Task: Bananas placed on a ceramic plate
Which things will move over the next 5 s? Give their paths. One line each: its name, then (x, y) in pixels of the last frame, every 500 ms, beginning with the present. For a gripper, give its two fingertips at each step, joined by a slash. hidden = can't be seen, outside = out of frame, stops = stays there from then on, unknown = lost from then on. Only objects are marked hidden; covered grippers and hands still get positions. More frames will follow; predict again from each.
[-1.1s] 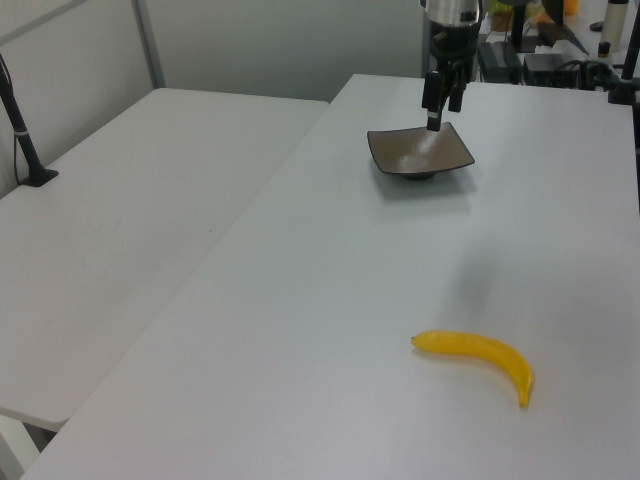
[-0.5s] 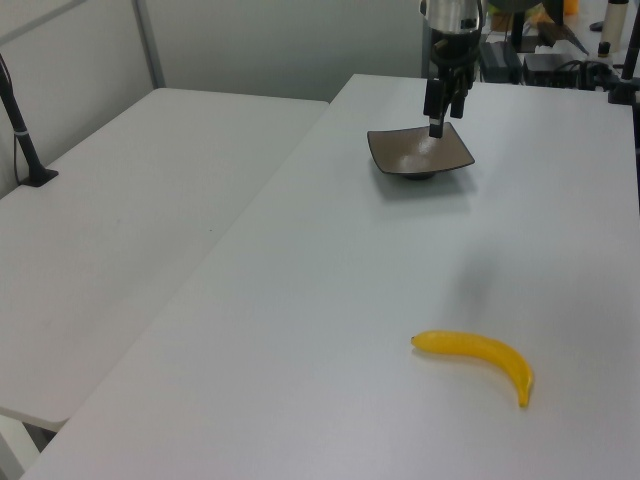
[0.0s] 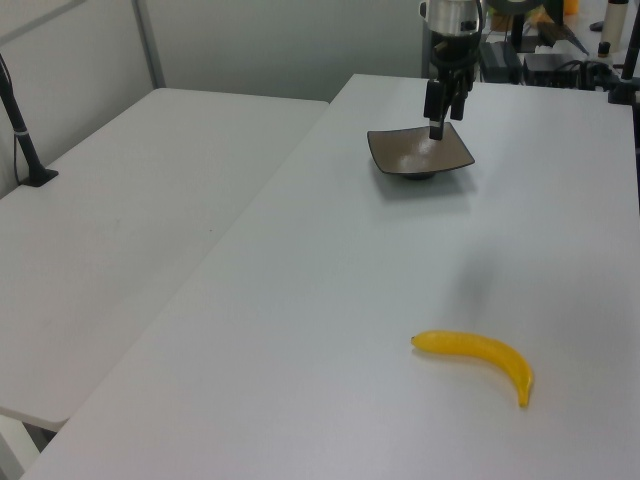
yellow banana: (480, 351) (480, 351) (480, 351) (480, 351) (480, 351) (482, 348) (473, 330) (448, 274) (438, 203) (433, 150) (424, 126)
gripper: (456, 121)/(437, 140) (443, 171)/(426, 192) (449, 222)/(436, 247) (465, 268)/(459, 299) (477, 315)/(476, 350) (482, 337)/(483, 361) (475, 336)/(475, 348) (450, 279)/(448, 290) (441, 205)/(439, 214) (437, 152)/(433, 159) (429, 118)/(423, 124)

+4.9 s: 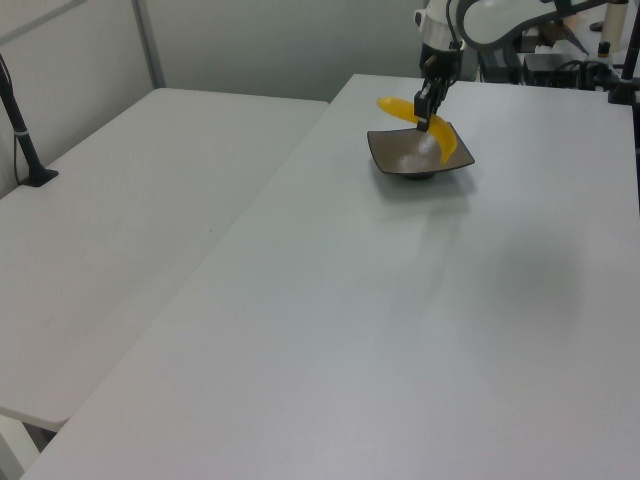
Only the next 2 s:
yellow banana: (424, 120) (423, 142) (414, 154) (430, 154) (432, 154)
gripper: (428, 124)/(423, 130) (437, 108)/(422, 118) (443, 111)/(420, 125) (450, 111)/(430, 125) (462, 122)/(448, 139)

